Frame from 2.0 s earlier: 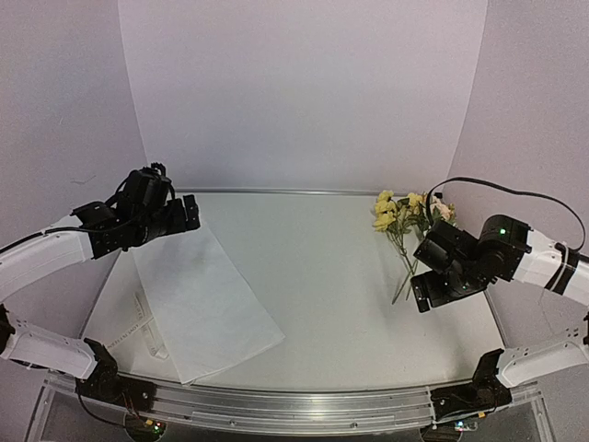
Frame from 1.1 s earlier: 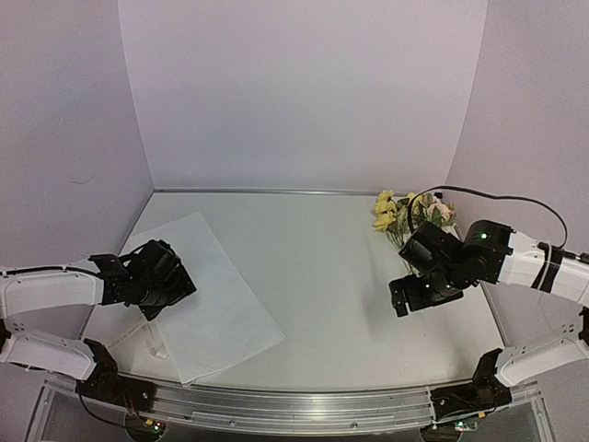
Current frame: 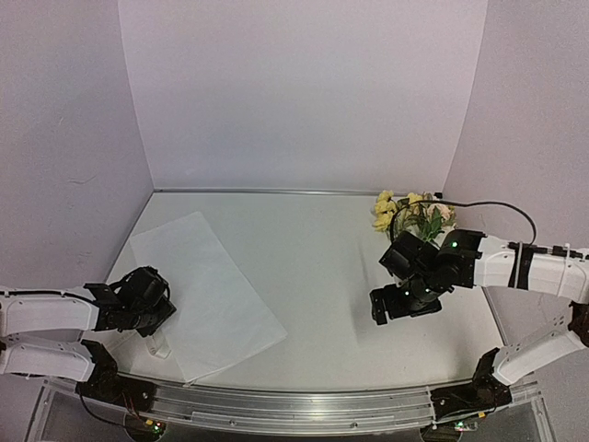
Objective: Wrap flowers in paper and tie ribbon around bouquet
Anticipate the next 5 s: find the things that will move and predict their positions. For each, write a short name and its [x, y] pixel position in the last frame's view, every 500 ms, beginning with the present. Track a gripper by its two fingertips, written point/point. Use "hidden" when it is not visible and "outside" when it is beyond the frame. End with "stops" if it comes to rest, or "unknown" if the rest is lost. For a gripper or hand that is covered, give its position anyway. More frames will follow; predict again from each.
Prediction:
white wrapping paper: [205, 298] [211, 291] [213, 290] [213, 290] [213, 290] [222, 283] [264, 292] [292, 296] [300, 296] [304, 297] [307, 297]
robot's left gripper: [157, 316]/[169, 304] [180, 287]/[181, 287] [164, 311]/[178, 299] [170, 316]/[181, 302] [175, 312]/[182, 304] [185, 296]/[185, 296] [220, 290]/[220, 289] [249, 299]/[250, 299] [259, 305]/[259, 305] stops
robot's right gripper: [373, 316]/[412, 308] [370, 318]/[408, 310] [351, 322]/[388, 316] [298, 310]/[327, 308] [283, 308]/[300, 308] [282, 309]/[305, 310] [331, 314]/[362, 314] [354, 343]/[385, 347] [338, 336]/[359, 345] [347, 342]/[354, 345] [354, 338]/[360, 340]

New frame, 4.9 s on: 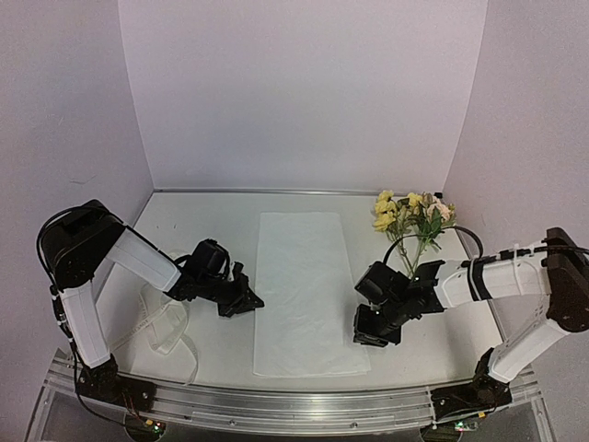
robot's left gripper: [262, 305]/[262, 304] [263, 304]/[263, 304] [265, 303]/[265, 303] [267, 303]/[267, 303] [267, 303]/[268, 303] [269, 303]/[270, 303] [269, 304]/[270, 303] [260, 303]/[271, 296] [268, 299]/[273, 297] [278, 305]/[281, 303] [278, 304]/[285, 301]
robot's right gripper: [355, 339]/[361, 341] [358, 341]/[377, 343] [358, 343]/[367, 344] [351, 337]/[367, 338] [350, 341]/[373, 342] [350, 339]/[357, 340] [359, 331]/[359, 331] [365, 326]/[365, 326] [360, 325]/[361, 324] [339, 336]/[341, 334] [328, 349]/[328, 348]

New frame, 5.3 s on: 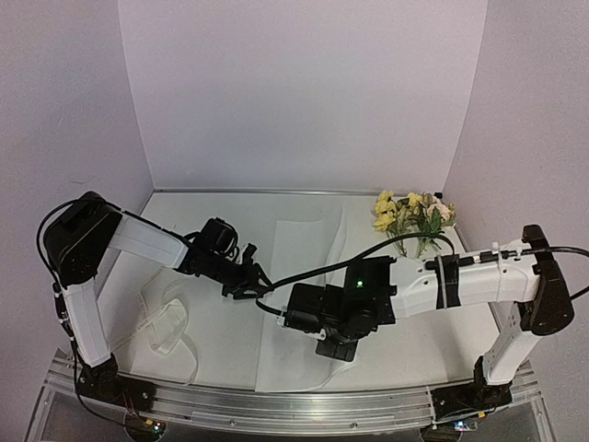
white wrapping paper: [305, 308] [301, 303] [291, 307] [278, 316] [273, 316] [269, 315] [265, 314] [269, 315] [282, 312] [302, 309] [293, 312]
robot's left gripper: [264, 295]/[274, 289] [256, 303]/[269, 297] [286, 294]/[296, 288] [273, 282]/[280, 274] [280, 262]/[294, 252] [282, 286]/[297, 279] [280, 292]/[294, 287] [289, 289]/[289, 289] [296, 272]/[296, 272] [303, 257]/[303, 257] [275, 226]/[275, 226]
robot's right gripper: [333, 336]/[334, 334] [328, 313]/[330, 309] [296, 323]/[297, 320] [291, 336]/[292, 335] [304, 338]/[304, 336] [289, 331]/[290, 330] [289, 332]/[289, 332] [292, 335]/[292, 335] [315, 345]/[323, 317] [356, 295]/[385, 273] [364, 302]/[396, 295]

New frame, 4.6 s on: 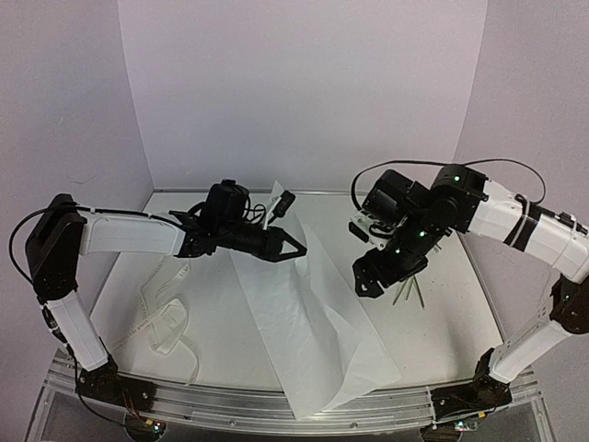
white wrapping paper: [306, 309] [288, 313] [268, 301] [265, 282] [271, 276] [271, 277] [275, 281] [281, 288] [284, 288] stops
robot's left gripper: [305, 251]/[305, 251] [255, 230]/[255, 231] [196, 245]/[196, 245] [206, 211]/[206, 211] [198, 199]/[223, 199] [296, 232]/[323, 242] [301, 248]/[327, 263] [318, 266]/[342, 285] [321, 268]/[349, 281] [321, 268]/[349, 280] [313, 240]/[344, 250]
robot's right gripper: [358, 293]/[388, 276] [361, 301]/[391, 295] [347, 308]/[367, 305] [366, 312]/[387, 310] [388, 297]/[422, 296] [393, 281]/[428, 290] [403, 270]/[436, 284] [409, 272]/[441, 284] [402, 256]/[425, 262] [397, 260]/[417, 266] [398, 263]/[421, 269]

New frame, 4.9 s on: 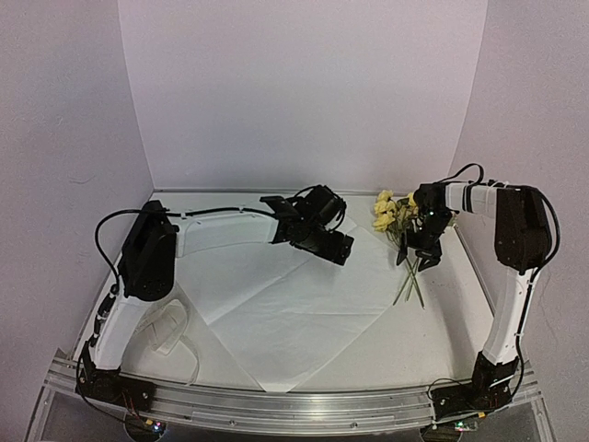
yellow flower sprig: [394, 229] [394, 229] [395, 229] [394, 226] [379, 205] [349, 196] [305, 200] [286, 211] [279, 220] [272, 228] [269, 231]
pink flower sprig: [426, 227] [426, 227] [426, 228] [422, 226] [402, 205] [367, 194] [322, 198] [305, 210] [302, 219] [302, 224] [302, 227]
robot's left gripper: [317, 244]/[348, 255] [279, 262]/[311, 271] [270, 262]/[302, 270] [262, 277]/[294, 285] [264, 295]/[295, 300] [267, 307]/[300, 311] [217, 280]/[246, 274] [205, 291]/[232, 283] stops
robot's right gripper: [398, 263]/[419, 269] [401, 268]/[421, 273] [402, 268]/[417, 273] [408, 273]/[411, 274] [404, 253]/[406, 253] [352, 242]/[353, 242] [308, 251]/[309, 252] [290, 264]/[291, 265] [292, 276]/[298, 278] [295, 271]/[313, 276] [310, 280]/[322, 281]

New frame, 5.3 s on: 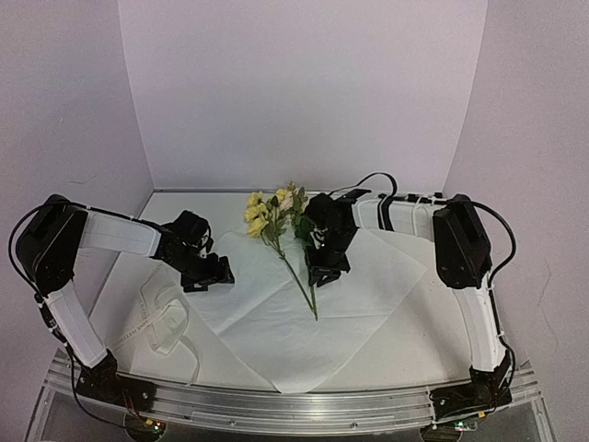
robot's left gripper: [207, 288]/[233, 281] [207, 288]/[233, 281] [207, 288]/[233, 281] [207, 288]/[233, 281] [207, 288]/[233, 281] [202, 286]/[231, 280] [192, 266]/[222, 260] [188, 272]/[218, 266] stops
robot's right gripper: [310, 284]/[317, 285] [310, 289]/[318, 290] [313, 291]/[318, 292] [302, 291]/[307, 291] [292, 288]/[297, 289] [293, 275]/[315, 278] [328, 341]/[341, 316] [332, 379]/[329, 346] [319, 380]/[316, 356] [313, 367]/[313, 366] [319, 365]/[319, 365]

